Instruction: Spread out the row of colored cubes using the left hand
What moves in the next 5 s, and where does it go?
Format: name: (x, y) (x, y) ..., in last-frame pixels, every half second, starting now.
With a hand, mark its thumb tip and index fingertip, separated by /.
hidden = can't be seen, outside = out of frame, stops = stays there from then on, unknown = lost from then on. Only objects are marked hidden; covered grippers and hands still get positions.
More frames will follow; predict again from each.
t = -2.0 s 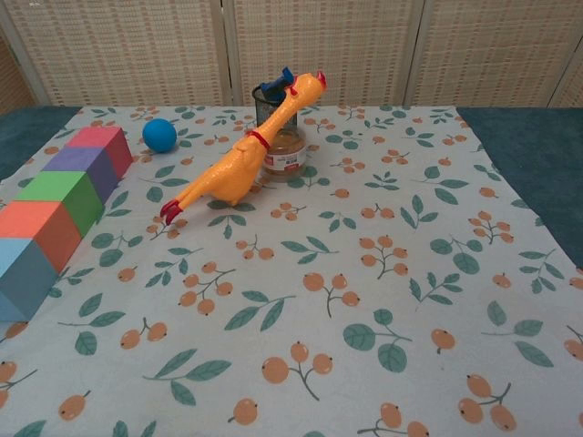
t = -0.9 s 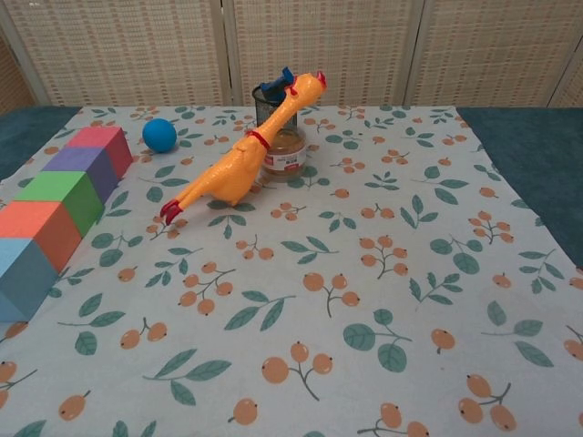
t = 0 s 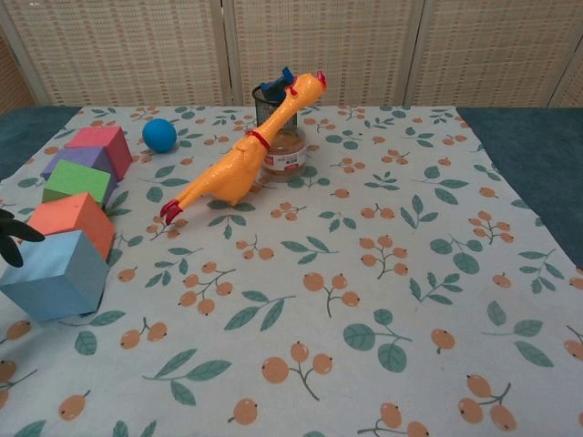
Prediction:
light blue cube: (56, 275) (56, 275) (56, 275) (42, 278) (11, 284) (7, 281) (6, 282) (4, 284) hidden hidden hidden
green cube: (76, 196) (76, 196) (76, 196) (75, 196) (71, 197) (63, 203) stops
left robot hand: (0, 319)/(44, 239) (14, 304)/(89, 212) (56, 337)/(138, 250) (41, 327)/(108, 245) (0, 310)/(41, 230) (0, 284)/(15, 210) (0, 307)/(20, 234) (0, 300)/(27, 227) outside outside outside

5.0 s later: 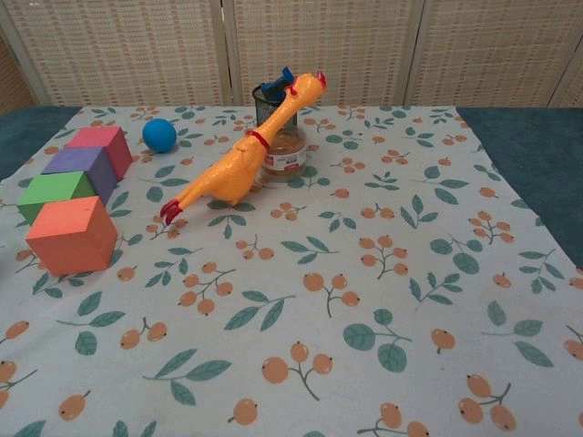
orange cube: (72, 236) (72, 236) (103, 228) (132, 232) stops
green cube: (59, 205) (59, 205) (61, 206) (65, 206) (65, 206) (65, 206) (51, 206) (25, 210) (16, 214) (16, 214) (12, 217)
left robot hand: outside (2, 268)/(56, 198) (44, 263)/(96, 190) (118, 257)/(170, 176) (73, 163)/(118, 110) (89, 178)/(131, 143) (70, 189)/(111, 154) (20, 185)/(51, 140) (4, 191)/(25, 133) (14, 214)/(47, 154) (5, 229)/(39, 165)

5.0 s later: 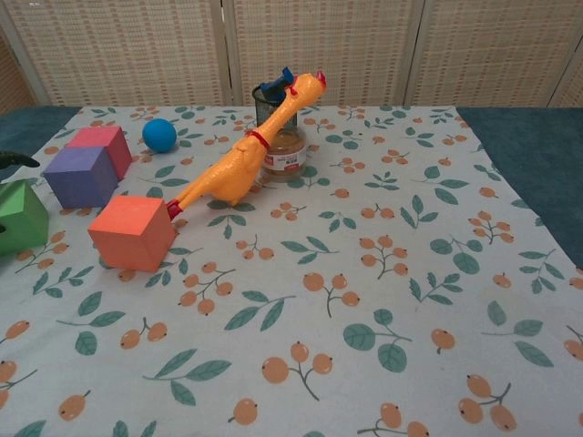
orange cube: (132, 232) (132, 232) (132, 232) (132, 232) (132, 232) (150, 225) (179, 239) stops
green cube: (12, 217) (1, 170) (1, 189) stops
purple cube: (81, 177) (81, 177) (81, 177) (81, 177) (88, 175) (135, 169) (128, 173) (128, 173) (128, 174) (124, 174) (128, 168)
left robot hand: (5, 229)/(39, 165) outside outside (35, 187)/(64, 128) (67, 201)/(97, 146) (147, 184)/(181, 129) (156, 174)/(190, 112) (138, 184)/(171, 134) (134, 188)/(167, 139) (132, 188)/(161, 140) (135, 184)/(169, 131)

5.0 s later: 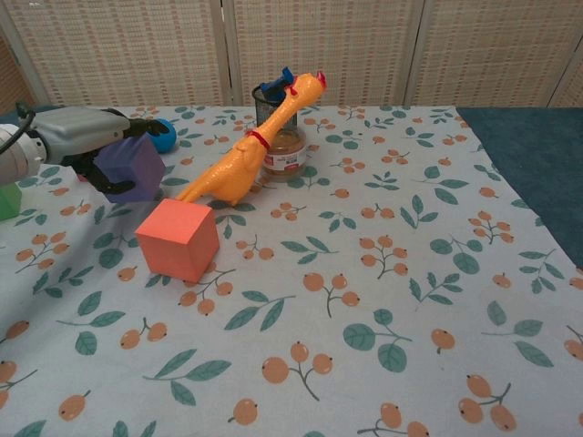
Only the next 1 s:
purple cube: (128, 168) (72, 200) (99, 218)
left robot hand: (135, 184)/(169, 131) (75, 219)/(124, 160) (69, 209)/(118, 147)

